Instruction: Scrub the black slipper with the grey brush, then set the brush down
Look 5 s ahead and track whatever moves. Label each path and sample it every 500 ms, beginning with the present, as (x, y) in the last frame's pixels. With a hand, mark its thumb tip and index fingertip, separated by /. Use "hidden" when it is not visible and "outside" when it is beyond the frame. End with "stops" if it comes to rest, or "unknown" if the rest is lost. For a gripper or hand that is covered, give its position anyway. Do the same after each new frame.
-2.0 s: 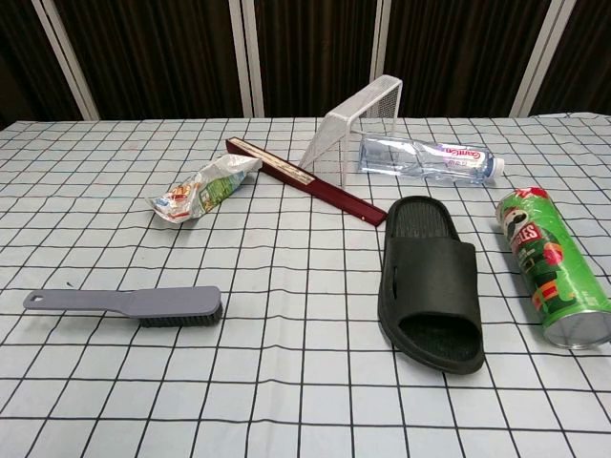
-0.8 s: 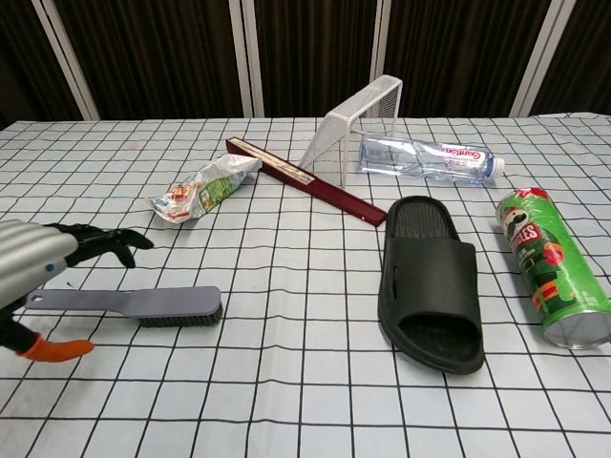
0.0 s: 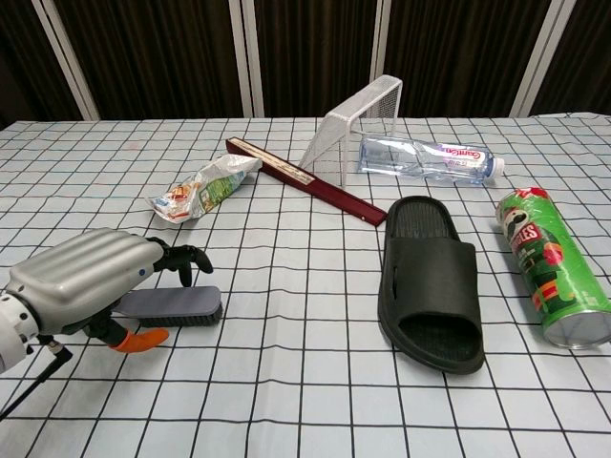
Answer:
grey brush: (134, 304) (133, 305) (129, 314) (128, 307) (153, 283) (225, 230) (277, 216) (326, 217) (350, 230) (361, 238) (378, 244)
left robot hand: (168, 333)/(211, 271) (170, 331)/(206, 283) (175, 332)/(205, 291) (177, 323)/(198, 288) (199, 295)/(218, 262) (267, 236)/(284, 208) (324, 219)/(337, 195) (375, 221)/(385, 200) (400, 235)/(411, 214) (407, 246)/(418, 223) (425, 252)/(436, 228)
right robot hand: outside outside outside outside outside outside (545, 356)/(475, 260) (511, 376)/(439, 281) (472, 402)/(405, 310) (439, 424)/(374, 335) (446, 425)/(380, 338)

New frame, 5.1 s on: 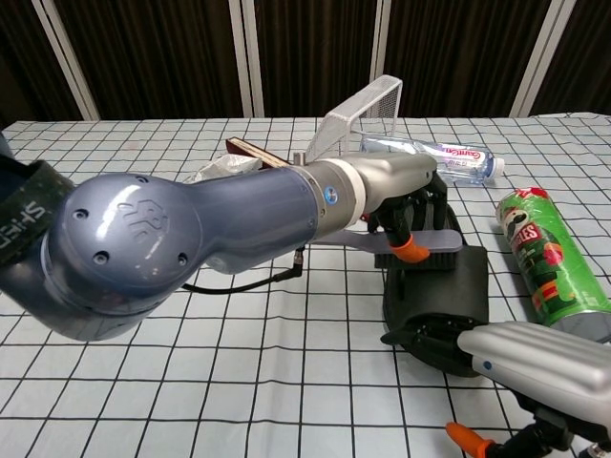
grey brush: (382, 245) (382, 248) (416, 260) (387, 262) (375, 262) (420, 262) (374, 254) (318, 218) (227, 209) (151, 272) (135, 290)
black slipper: (436, 286) (435, 288) (441, 294) (440, 293) (442, 292) (451, 293) stops
green Pringles can: (554, 268) (554, 268) (554, 268) (554, 268) (556, 268) (566, 270) (563, 270) (559, 268) stops
left robot hand: (429, 253)/(439, 229) (429, 254)/(437, 230) (467, 263)/(476, 239) (435, 269)/(446, 245) (424, 270)/(434, 245) (465, 271)/(477, 243) (419, 261)/(432, 237) (368, 220)/(383, 197) (275, 207)/(293, 185) (194, 281)/(221, 256) (174, 311)/(216, 258)
right robot hand: (447, 426)/(381, 339) (443, 444)/(377, 357) (431, 440)/(367, 355) (431, 439)/(366, 354) (439, 441)/(372, 356) (434, 432)/(370, 349) (441, 430)/(374, 347) (475, 423)/(396, 336) (530, 372)/(444, 276) (609, 272)/(554, 174) outside

